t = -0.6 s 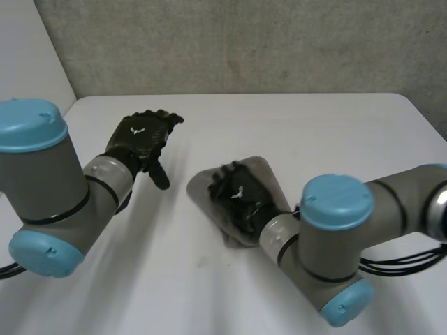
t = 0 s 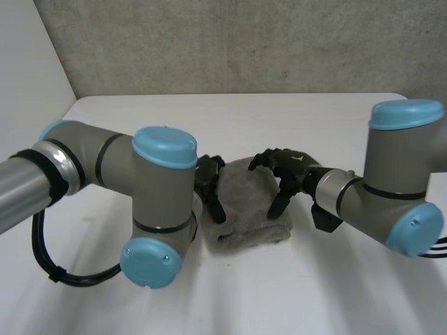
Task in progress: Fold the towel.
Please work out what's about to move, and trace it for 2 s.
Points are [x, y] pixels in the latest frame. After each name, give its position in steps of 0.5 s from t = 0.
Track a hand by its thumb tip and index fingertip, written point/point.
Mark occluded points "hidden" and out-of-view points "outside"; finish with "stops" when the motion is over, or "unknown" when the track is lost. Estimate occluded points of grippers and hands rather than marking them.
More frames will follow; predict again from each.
gray towel: [240, 202] [240, 207] [240, 207] [243, 195] [434, 195]
left robot hand: [221, 221]/[224, 165] [216, 240]/[226, 179] [120, 110]/[122, 15] [124, 130]/[129, 38] [118, 119]/[122, 24]
right robot hand: [271, 217]/[249, 169] [288, 211]/[265, 164] [351, 104]/[348, 25] [350, 123]/[344, 47] [354, 126]/[344, 50]
human hand: outside outside [358, 180]/[353, 177] [260, 135]/[251, 128] outside

